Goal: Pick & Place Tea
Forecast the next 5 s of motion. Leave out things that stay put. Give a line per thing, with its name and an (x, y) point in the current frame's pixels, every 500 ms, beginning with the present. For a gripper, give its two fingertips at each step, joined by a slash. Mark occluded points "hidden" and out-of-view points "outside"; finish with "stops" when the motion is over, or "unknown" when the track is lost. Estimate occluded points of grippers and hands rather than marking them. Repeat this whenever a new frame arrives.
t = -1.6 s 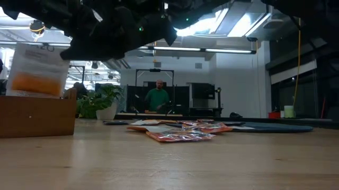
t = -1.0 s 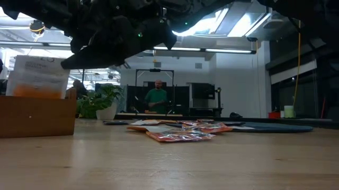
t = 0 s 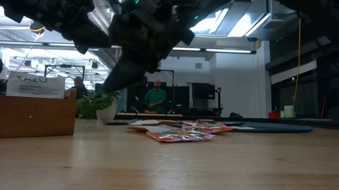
white and orange Tazo tea packet: (151, 129) (151, 129) (151, 129) (152, 129) (153, 128) (154, 128) (154, 128) (157, 127) (157, 128) (156, 125) (156, 123)
robot's left gripper: (112, 46)/(110, 42) (117, 64)/(116, 62) (133, 88)/(132, 87) (140, 113)/(137, 113) (137, 133)/(134, 134) (135, 134)/(132, 135) (135, 134)/(133, 135) (138, 133)/(136, 133) (140, 132)/(139, 132) stops
robot's right gripper: (108, 84)/(109, 88) (147, 70)/(149, 74) (158, 91)/(160, 95) (173, 108)/(177, 111) (179, 110)/(180, 111) (189, 118)/(186, 115) (187, 116)/(183, 112) (188, 127)/(185, 123) (180, 130)/(178, 125) (172, 123)/(171, 118) (170, 122)/(169, 122)

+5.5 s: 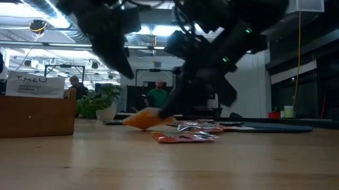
white and orange Tazo tea packet: (148, 118) (121, 54) (96, 29) (85, 47) (119, 63) (150, 48) (194, 54) (183, 44) (172, 34) (172, 36) (173, 39)
robot's left gripper: (133, 77)/(132, 74) (110, 56)/(108, 54) (98, 53)/(96, 50) (90, 45)/(88, 40) (96, 39)/(93, 34) (115, 40)/(111, 33) (154, 45)/(153, 36) (163, 49)/(163, 41) (165, 43)/(165, 35) (165, 31)/(165, 30) (163, 42)/(163, 42)
robot's right gripper: (160, 117)/(160, 117) (137, 41)/(137, 41) (113, 20)/(113, 20) (101, 39)/(101, 39) (135, 53)/(135, 53) (168, 42)/(168, 42) (207, 51)/(207, 51) (193, 40)/(193, 40) (183, 34)/(183, 34) (179, 38)/(179, 37) (202, 59)/(200, 58)

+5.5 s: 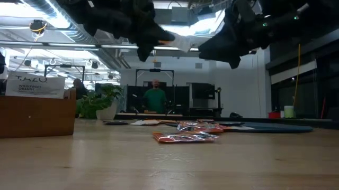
white and orange Tazo tea packet: (35, 102) (35, 102) (35, 102) (35, 102) (35, 102) (35, 102) (35, 102) (35, 102) (35, 102) (39, 103) (45, 103)
white and orange Tazo tea packet: (174, 41) (179, 25) (180, 20) (180, 20) (177, 30) (167, 37) (143, 38) (111, 38) (80, 38) (69, 51) (64, 69)
robot's left gripper: (174, 40)/(174, 39) (181, 23)/(181, 23) (181, 19)/(181, 19) (181, 19)/(182, 18) (178, 32)/(178, 26) (173, 31)/(172, 23) (167, 22)/(166, 17) (148, 9)/(147, 3) (130, 8)/(129, 2) (126, 19)/(126, 13) (120, 23)/(120, 17)
robot's right gripper: (197, 49)/(198, 56) (194, 28)/(193, 37) (193, 20)/(192, 29) (192, 24)/(192, 24) (188, 38)/(188, 38) (176, 35)/(176, 36) (176, 40)/(176, 40) (151, 41)/(151, 41) (105, 36)/(105, 36) (77, 54)/(77, 54) (83, 68)/(83, 68)

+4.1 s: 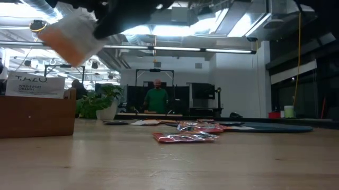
white and orange Tazo tea packet: (35, 102) (41, 103) (46, 103) (50, 103) stops
white and orange Tazo tea packet: (74, 37) (68, 55) (63, 72) (97, 43) (110, 52) (103, 48) (105, 49) (112, 38) (120, 23) (126, 7) (133, 6)
brown wooden box: (36, 116) (39, 116) (43, 116) stops
robot's left gripper: (128, 10)/(127, 4) (125, 21)/(126, 15) (116, 24)/(116, 18) (109, 26)/(108, 22) (106, 34)/(105, 28) (106, 40)/(103, 31) (104, 39)/(103, 38) (104, 30)/(104, 30) (111, 12)/(111, 12) outside outside
robot's right gripper: (97, 36)/(97, 36) (78, 61)/(78, 61) (89, 65)/(89, 65) (121, 42)/(121, 42) (125, 47)/(125, 47) (117, 44)/(117, 44) (118, 43)/(118, 44) (152, 38)/(151, 39) (174, 16)/(174, 18) (170, 5)/(170, 9) outside/(147, 9)

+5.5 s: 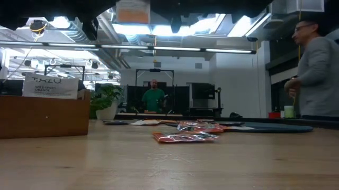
white and orange Tazo tea packet: (133, 6) (135, 15) (117, 14) (76, 29) (57, 58) (52, 74) (50, 87) (49, 89) (49, 87) (49, 98) (48, 101)
robot's left gripper: outside (122, 5)/(122, 4) (120, 1)/outside outside outside outside stops
robot's right gripper: outside/(138, 1) (136, 3)/(136, 3) (130, 3)/(130, 3) (79, 21)/(79, 21) (61, 46)/(61, 46) (60, 60)/(60, 61) (61, 64)/(63, 65) (63, 67)/(64, 67) (63, 64)/(63, 64) (63, 75)/(64, 75) (67, 76)/(69, 77)

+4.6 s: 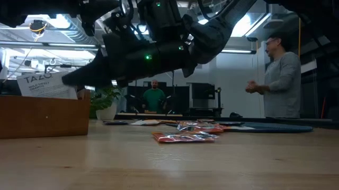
white and orange Tazo tea packet: (49, 101) (47, 101) (47, 101) (47, 101) (48, 101) (49, 102) (50, 102) (52, 104) (53, 106) stops
robot's left gripper: (121, 2)/outside (121, 2)/outside (108, 16)/(103, 3) (32, 36)/(27, 29) outside outside (8, 99)/(8, 99) (23, 81)/(23, 81) (33, 80)/(32, 80) (37, 78)/(36, 78) (70, 49)/(70, 48)
robot's right gripper: (64, 80)/(65, 80) (68, 64)/(70, 65) (79, 68)/(80, 68) (147, 81)/(147, 81) (152, 71)/(152, 71) (151, 70)/(151, 70) (150, 69)/(150, 69) (149, 68)/(150, 68) (149, 67)/(149, 68) (149, 68)/(149, 68) (162, 87)/(162, 87)

